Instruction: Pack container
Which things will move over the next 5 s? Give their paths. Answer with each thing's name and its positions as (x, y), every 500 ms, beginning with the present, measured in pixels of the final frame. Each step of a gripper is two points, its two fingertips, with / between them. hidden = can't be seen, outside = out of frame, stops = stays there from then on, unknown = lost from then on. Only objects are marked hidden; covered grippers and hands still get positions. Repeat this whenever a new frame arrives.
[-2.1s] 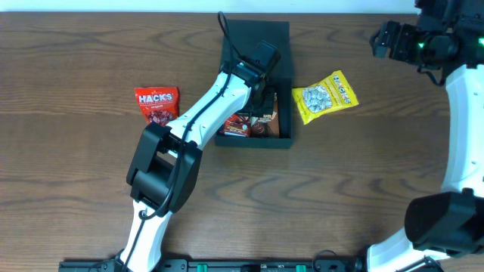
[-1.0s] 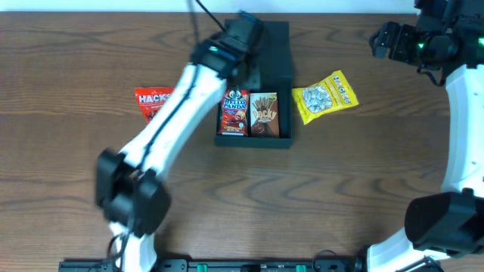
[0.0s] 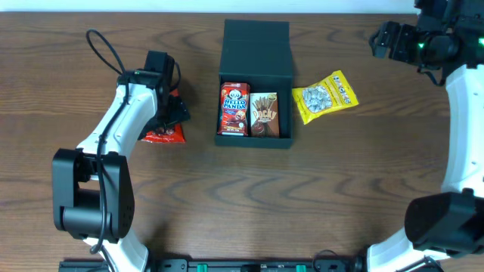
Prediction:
red Hacks candy bag: (160, 115) (161, 115) (163, 114) (168, 104) (203, 80) (260, 82) (274, 98) (269, 110) stops
robot's left gripper: (147, 131)/(178, 118) (148, 126)/(179, 115) (159, 125)/(168, 123) (160, 125)/(165, 124) (196, 75)/(200, 75) (257, 91)/(260, 91) (267, 106)/(278, 105) (254, 106)/(287, 103) (189, 57)/(225, 45) (154, 55)/(190, 38) (152, 57)/(189, 42)
robot's right gripper: (371, 39)/(409, 48) (371, 41)/(409, 50) (369, 41)/(407, 50) (369, 41)/(406, 50) (374, 41)/(413, 51) (398, 43)/(436, 57) (398, 44)/(435, 58) (397, 45)/(435, 59) (379, 64)/(393, 68) (344, 73)/(362, 90) (317, 79)/(327, 99)

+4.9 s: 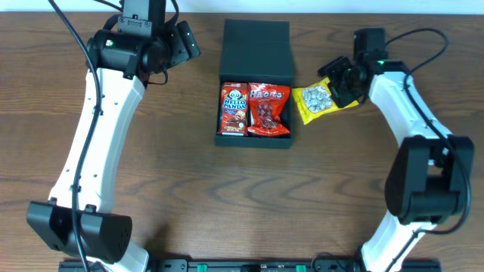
yellow Hacks candy bag: (324, 97) (324, 98) (325, 106) (326, 101) (327, 97) (321, 89) (289, 77) (271, 100) (270, 112) (269, 108) (268, 107)
robot's left gripper: (153, 57)/(189, 42) (152, 56)/(190, 44) (152, 56)/(189, 45) (152, 56)/(189, 45) (152, 56)/(189, 45) (124, 54)/(163, 39) (99, 57)/(138, 39) (100, 57)/(138, 39) stops
robot's right gripper: (320, 76)/(330, 96) (314, 87)/(322, 105) (315, 107)/(326, 126) (332, 112)/(338, 121) (338, 115)/(338, 115) (327, 87)/(327, 87) (294, 84)/(294, 84) (278, 103)/(278, 103) (275, 120)/(275, 120) (275, 109)/(275, 109) (262, 109)/(286, 112)

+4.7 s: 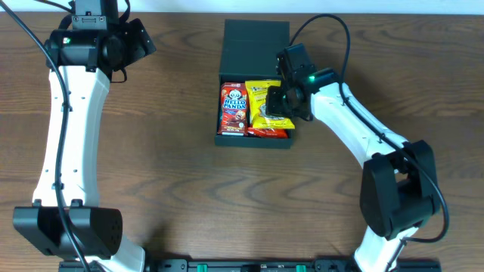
robot's left gripper: (103, 59)/(141, 41) (103, 59)/(141, 41) (103, 60)/(141, 41) (104, 64)/(142, 46) (104, 64)/(142, 46) (104, 66)/(142, 47) (104, 66)/(142, 48) (104, 66)/(142, 48) (104, 66)/(142, 47) (129, 55)/(131, 53) (172, 49)/(172, 48)
robot's right gripper: (273, 109)/(274, 109) (268, 94)/(291, 96) (260, 91)/(260, 91) (255, 121)/(255, 121) (258, 126)/(258, 126) (266, 105)/(266, 105) (267, 99)/(267, 99) (265, 103)/(265, 103) (265, 99)/(265, 99) (301, 57)/(301, 57) (308, 67)/(308, 67)

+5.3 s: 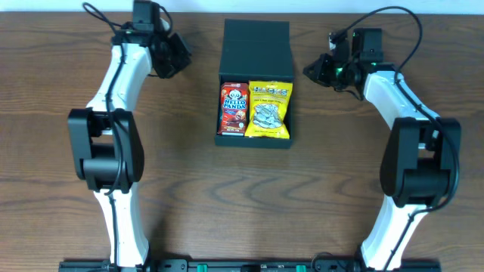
dark box with hinged lid: (255, 85) (255, 85) (255, 85) (255, 83) (255, 76) (255, 77) (254, 105) (254, 114) stops
robot's left gripper: (190, 61)/(191, 60) (204, 66)/(205, 65) (204, 67)/(205, 67) (204, 67)/(205, 67) (201, 67)/(202, 67) (193, 63)/(193, 63) (199, 52)/(200, 51) (204, 53)/(205, 53) (220, 62)/(221, 62) (227, 61)/(228, 61) (242, 79)/(243, 79)
robot's right gripper: (305, 71)/(305, 71) (300, 83)/(300, 83) (292, 78)/(292, 78) (288, 68)/(288, 68) (287, 58)/(287, 58) (284, 53)/(284, 53) (279, 57)/(279, 57) (280, 55)/(280, 55) (310, 56)/(310, 56) (326, 59)/(326, 59) (346, 56)/(346, 56)

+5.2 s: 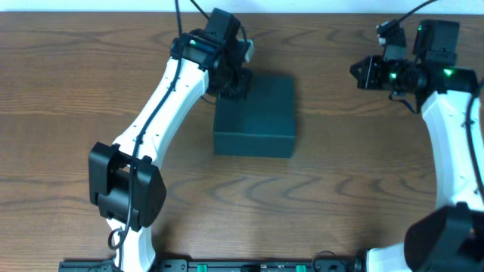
robot's left gripper: (244, 93)/(245, 94) (250, 112)/(251, 112) (250, 118)/(250, 118) stops
robot's right gripper: (352, 71)/(352, 71) (352, 91)/(352, 91) (327, 120)/(327, 120) (300, 162)/(300, 162) (269, 156)/(269, 156) (255, 172)/(255, 172) (256, 165)/(256, 165) (261, 154)/(261, 154) (263, 149)/(263, 149) (262, 147)/(262, 147) (290, 120)/(290, 120)

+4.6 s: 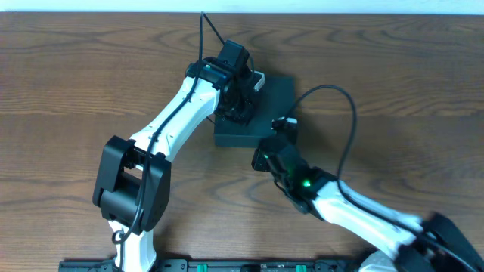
robot's left gripper: (250, 118)/(250, 118) (250, 118)/(250, 119) (250, 121)/(250, 121) (250, 121)/(250, 122) (249, 123)/(250, 123) (247, 123)/(248, 124) (243, 112)/(244, 112) (214, 61)/(216, 61) (176, 57)/(212, 57) (176, 57)/(212, 57) (128, 43)/(174, 45)
robot's right gripper: (262, 142)/(262, 142) (297, 118)/(297, 118) (294, 139)/(294, 139) (271, 150)/(271, 150) (262, 151)/(262, 151) (261, 141)/(261, 141) (325, 105)/(325, 105) (348, 94)/(365, 97) (336, 102)/(372, 110) (331, 135)/(366, 144) (331, 138)/(366, 147)

